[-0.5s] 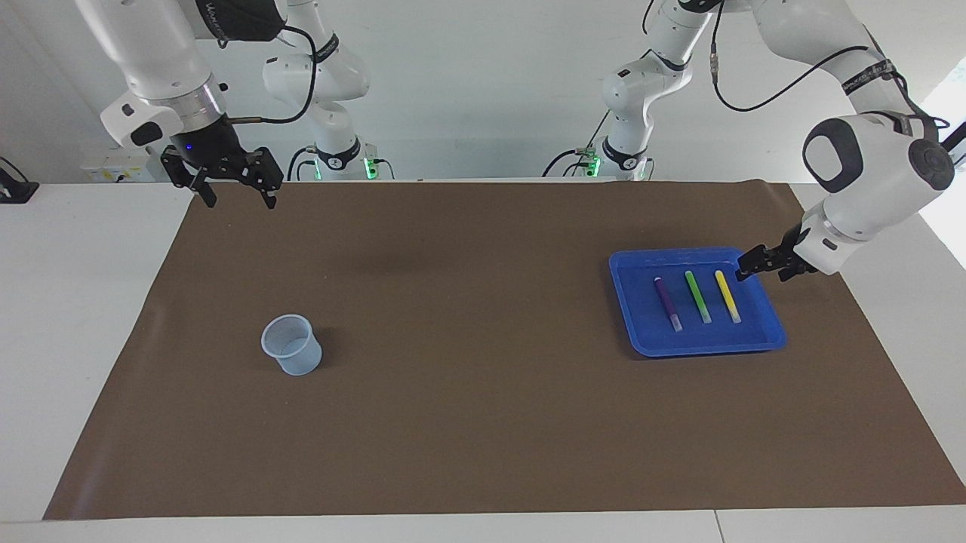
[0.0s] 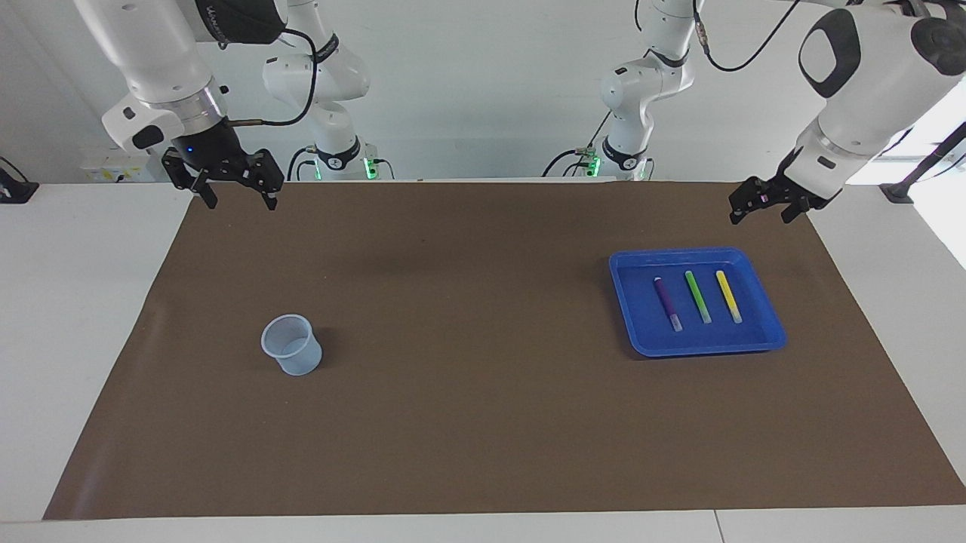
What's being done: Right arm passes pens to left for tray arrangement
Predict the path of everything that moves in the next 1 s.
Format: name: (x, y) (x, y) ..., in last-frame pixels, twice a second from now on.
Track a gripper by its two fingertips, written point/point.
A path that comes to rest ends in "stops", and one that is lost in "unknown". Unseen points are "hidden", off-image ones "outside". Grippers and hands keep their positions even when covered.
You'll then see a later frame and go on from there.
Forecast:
robot's left gripper: (736, 216)/(784, 214) (727, 180)/(779, 178) (728, 196)/(781, 195)

